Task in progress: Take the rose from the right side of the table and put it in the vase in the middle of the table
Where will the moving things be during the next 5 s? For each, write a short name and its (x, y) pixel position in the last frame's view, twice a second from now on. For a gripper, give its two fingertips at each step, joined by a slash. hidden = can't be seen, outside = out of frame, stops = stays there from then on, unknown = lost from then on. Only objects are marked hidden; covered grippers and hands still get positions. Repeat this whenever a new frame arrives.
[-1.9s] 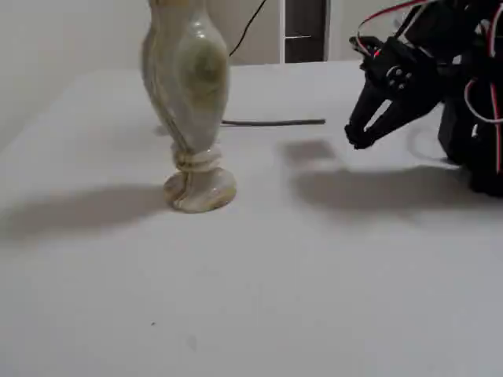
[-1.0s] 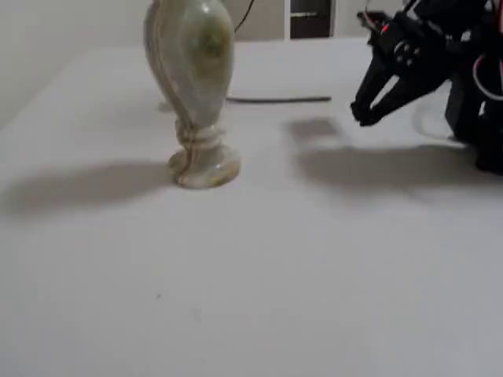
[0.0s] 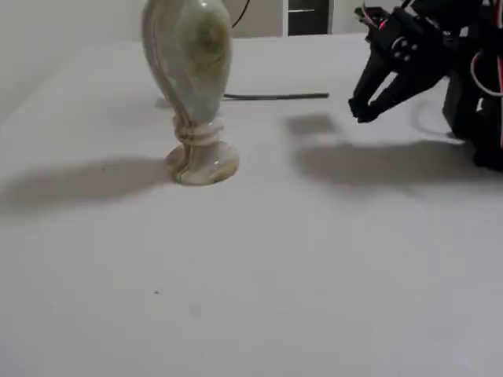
rose with dark stem: (247, 96) (246, 77) stops
black robot gripper: (359, 121)/(352, 112) (359, 103)/(352, 93) (367, 121)/(361, 112) (414, 167)/(407, 157) (322, 64)/(315, 53) (270, 45)/(264, 37) (234, 53)/(225, 49) (220, 64)/(199, 57) (223, 77)/(206, 65) (219, 85)/(207, 71) (220, 85)/(215, 79)

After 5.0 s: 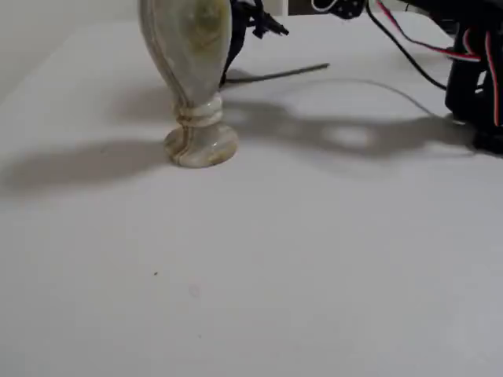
rose with dark stem: (246, 77) (232, 35) hidden hidden hidden hidden hidden hidden hidden hidden hidden
black robot gripper: (220, 85)/(215, 79) (206, 40)/(202, 34) outside outside outside outside outside outside outside outside outside

